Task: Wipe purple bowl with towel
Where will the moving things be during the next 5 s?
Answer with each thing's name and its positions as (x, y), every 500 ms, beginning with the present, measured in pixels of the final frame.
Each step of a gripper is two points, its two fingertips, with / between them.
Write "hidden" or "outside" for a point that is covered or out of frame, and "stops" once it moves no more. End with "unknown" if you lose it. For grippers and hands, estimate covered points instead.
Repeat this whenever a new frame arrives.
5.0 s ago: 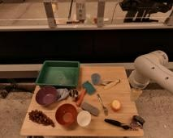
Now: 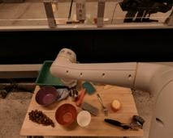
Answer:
robot's right gripper: (71, 85)/(70, 83) (64, 85)/(64, 84) (59, 85)/(58, 84) (55, 85)/(54, 84) (51, 85)/(50, 83) (47, 84)/(46, 83) (44, 84)/(43, 83) (44, 85)/(44, 84) (47, 87)/(46, 86) (50, 87)/(49, 86) (54, 88)/(53, 87)

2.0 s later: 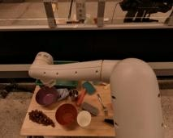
robot's right gripper: (51, 85)/(50, 83) (47, 84)/(46, 83) (44, 84)/(43, 83) (44, 85)/(44, 84) (47, 87)/(46, 86) (50, 87)/(49, 86) (54, 88)/(53, 87) (57, 88)/(56, 87) (59, 90)/(58, 89) (63, 95)/(55, 86) (63, 94)/(58, 89)

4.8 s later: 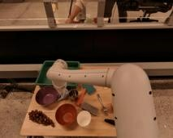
robot's right gripper: (63, 95)/(57, 87) (63, 94)/(59, 89) (65, 96)/(58, 87) (65, 97)/(57, 87) (65, 97)/(58, 88) (64, 97)/(58, 89) (65, 99)/(57, 89) (65, 98)/(58, 90) (63, 96)/(61, 93) (62, 94)/(61, 92) (62, 89)/(61, 88)

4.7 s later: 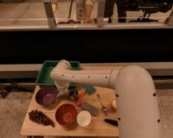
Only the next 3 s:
light blue towel: (61, 93) (61, 91) (60, 89) (56, 87) (48, 86) (46, 89) (46, 97)
robot's right gripper: (62, 91)/(61, 90) (63, 88)/(62, 86) (64, 84)/(63, 83) (55, 82)/(54, 80) (49, 81)/(47, 79) (46, 83)/(44, 82) (46, 90)/(45, 89)

